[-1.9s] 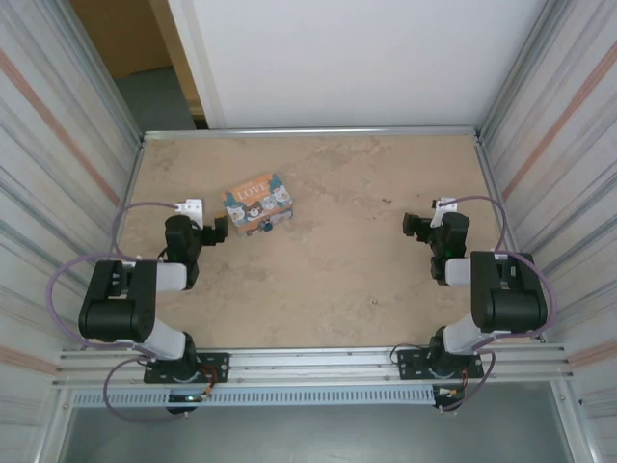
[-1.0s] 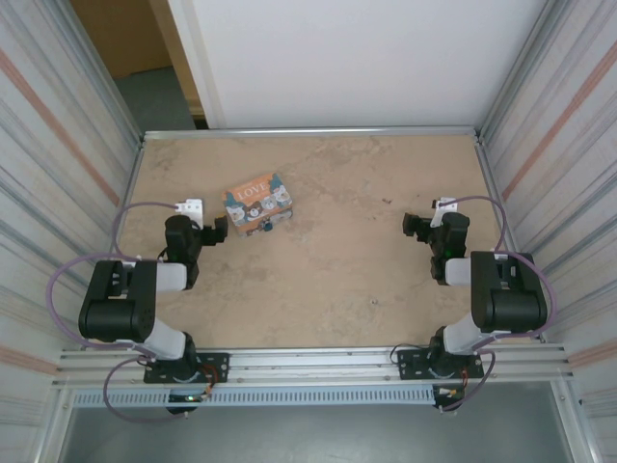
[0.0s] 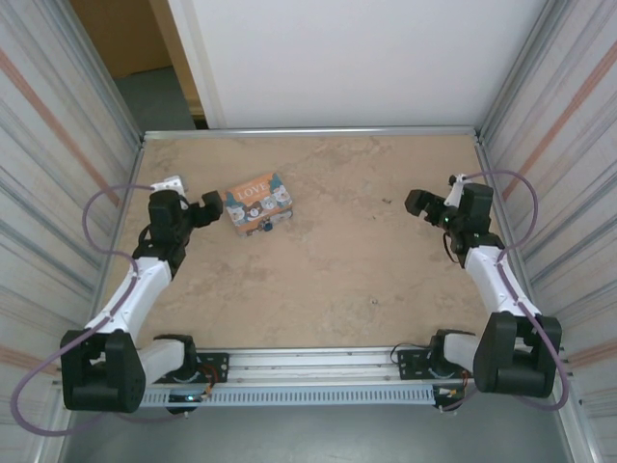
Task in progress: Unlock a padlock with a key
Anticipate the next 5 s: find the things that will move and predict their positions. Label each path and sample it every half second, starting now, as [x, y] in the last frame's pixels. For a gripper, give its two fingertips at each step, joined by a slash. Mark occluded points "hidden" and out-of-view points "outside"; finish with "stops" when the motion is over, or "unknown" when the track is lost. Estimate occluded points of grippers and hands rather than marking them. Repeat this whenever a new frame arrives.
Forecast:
orange LOVE tin box: [257, 205] [257, 205] [257, 205] [260, 204] [274, 198] [288, 200] [300, 204] stops
small blue padlock: [267, 227] [267, 227] [267, 227] [268, 226] [278, 220] [286, 224] [295, 228] stops
robot's left gripper: [181, 204]/[213, 194] [196, 225]/[218, 205] [218, 216]/[235, 195] [228, 210]/[243, 189] [246, 197]/[263, 179] [261, 191]/[281, 177] [272, 193]/[293, 180] [251, 187]/[273, 174] [241, 213]/[268, 205] [235, 233]/[263, 224] [235, 233]/[262, 223]
robot's right gripper: [412, 193]/[440, 203] [366, 200]/[392, 208] [319, 199]/[344, 204] [298, 193]/[320, 198] [284, 190]/[304, 195] [295, 203]/[315, 207] [304, 210]/[329, 215] [330, 208]/[358, 213] [363, 255]/[391, 255] [367, 292]/[387, 287] [367, 297]/[380, 294]

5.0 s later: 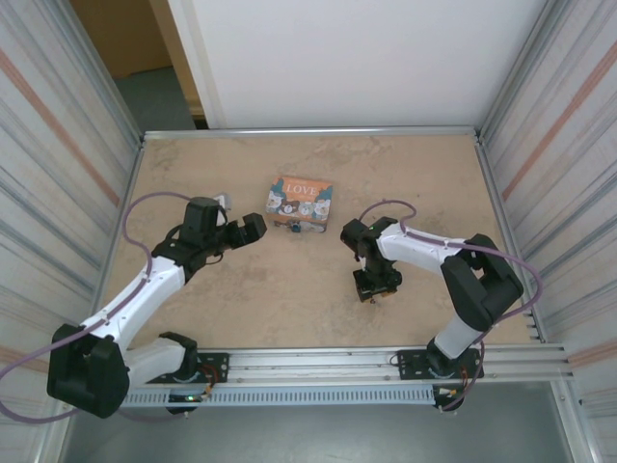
small metal key: [373, 301] [373, 301] [373, 301] hidden hidden hidden [349, 236] [336, 224] [328, 221] hidden hidden
robot's left gripper: [235, 233]/[262, 223] [235, 234]/[263, 224] [235, 234]/[263, 225] [233, 236]/[261, 226] [226, 232]/[254, 221] [238, 226]/[261, 211] [298, 231]/[307, 204] [334, 232]/[336, 205] [337, 222]/[337, 204] [336, 214]/[336, 208] [336, 212]/[336, 209]
robot's right gripper: [367, 297]/[380, 294] [368, 300]/[377, 298] [369, 301]/[375, 299] [371, 300]/[374, 300] [376, 295]/[376, 295] [365, 265]/[365, 265] [351, 226]/[351, 226] [337, 208]/[337, 208] [327, 212]/[327, 212] [327, 210]/[327, 210] [330, 208]/[330, 208]

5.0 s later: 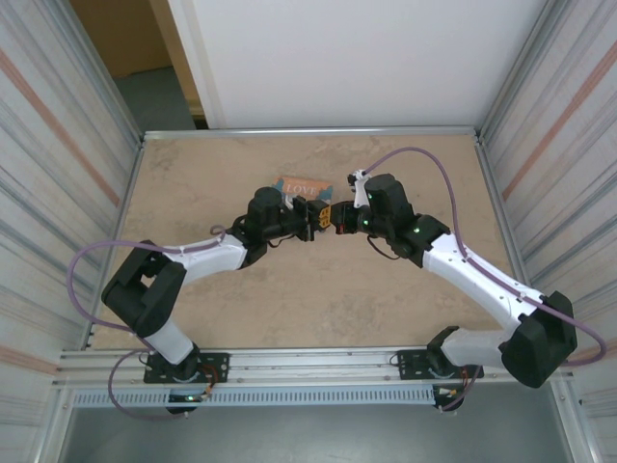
robot's left gripper: [336, 212]/[336, 209] [337, 208]/[337, 208] [308, 183]/[308, 183] [305, 173]/[305, 173] [306, 171]/[306, 171] [306, 170]/[306, 170] [307, 170]/[307, 170] [307, 171]/[307, 171] [302, 173]/[305, 172] [256, 195]/[274, 193] [252, 238]/[275, 237]
robot's right gripper: [330, 208]/[330, 208] [334, 209]/[334, 209] [343, 193]/[354, 194] [315, 194]/[321, 194] [305, 193]/[310, 192] [302, 189]/[306, 189] [300, 187]/[303, 187] [301, 187]/[302, 187] [302, 189]/[302, 189] [322, 200]/[322, 200] [320, 211]/[320, 211]

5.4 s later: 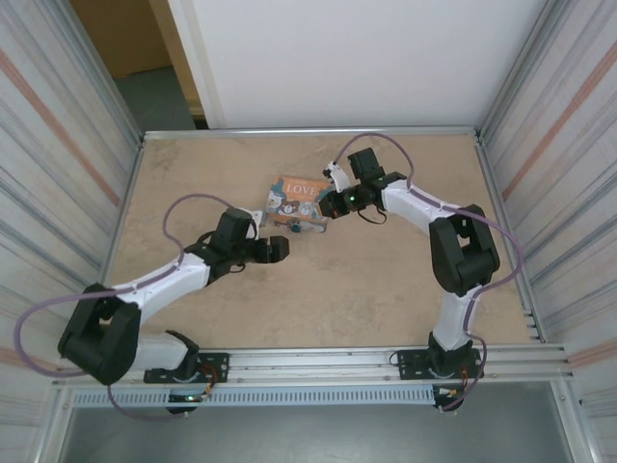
robot's left gripper: [265, 244]/[287, 245] [275, 233]/[294, 233] [283, 230]/[300, 231] [284, 228]/[301, 229] [284, 228]/[299, 229] [285, 227]/[299, 228] [289, 227]/[300, 228] [291, 228]/[300, 227] [295, 228]/[301, 227] [300, 234]/[305, 233] [303, 237]/[308, 235]
robot's right gripper: [318, 207]/[318, 207] [316, 207]/[316, 207] [315, 207]/[315, 207] [311, 208]/[311, 208] [307, 210]/[307, 210] [308, 210]/[308, 210] [307, 210]/[307, 210] [307, 210]/[307, 210] [307, 216]/[307, 216] [321, 229]/[321, 229] [323, 257]/[323, 257]

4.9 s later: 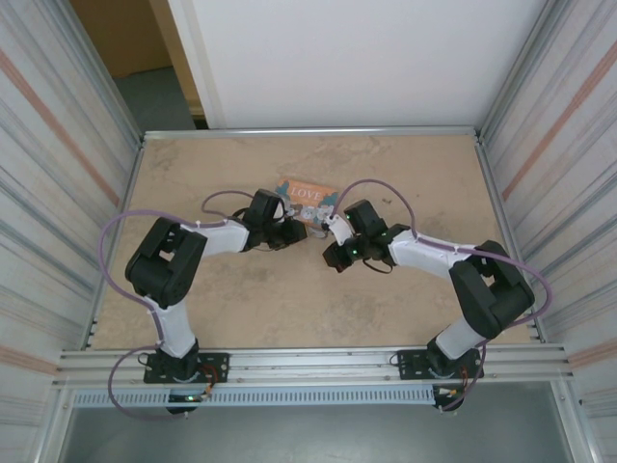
small metal key: hidden hidden [316, 248] [314, 242] [313, 239] [313, 238] [314, 235] [315, 230] [315, 226] stops
robot's left gripper: [303, 236]/[308, 234] [304, 237]/[309, 234] [307, 236]/[311, 234] [308, 236]/[312, 233] [308, 236]/[312, 233] [308, 236]/[312, 233] [308, 234]/[312, 231] [309, 228]/[313, 225] stops
robot's right gripper: [323, 255]/[323, 255] [318, 254]/[318, 254] [317, 252]/[317, 252] [315, 244]/[315, 244] [315, 239]/[315, 239] [315, 238]/[315, 238] [314, 236]/[314, 236] [315, 229]/[315, 229] [313, 225]/[313, 225] stops

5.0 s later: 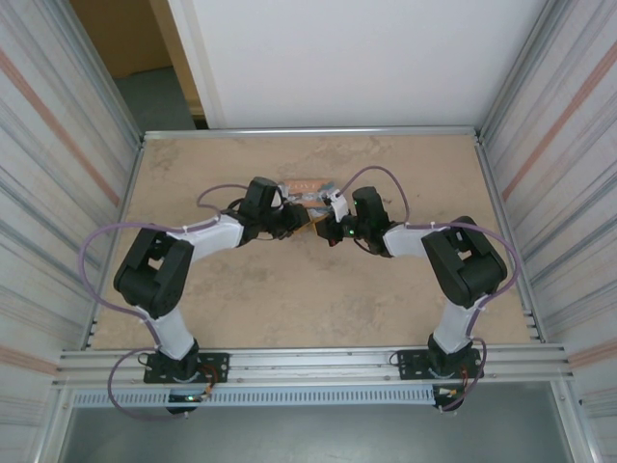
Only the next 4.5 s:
small metal key: [314, 222] [316, 229] [316, 231] [316, 232] [315, 234] [315, 235] [315, 235] [316, 235] [317, 238] [311, 240]
robot's left gripper: [308, 224]/[313, 221] [309, 237]/[315, 232] [284, 238]/[293, 229] [282, 236]/[287, 226] [296, 243]/[300, 233] [304, 241]/[307, 232] [311, 235]/[313, 228] [314, 230]/[315, 226] [315, 230]/[315, 228] [308, 229]/[308, 227]
robot's right gripper: [312, 221]/[312, 221] [317, 230]/[317, 230] [318, 231]/[318, 231] [319, 232]/[319, 232] [315, 235]/[315, 235] [314, 236]/[314, 236] [314, 236]/[314, 236] [313, 235]/[313, 235] [319, 231]/[324, 234] [334, 220]/[349, 222]

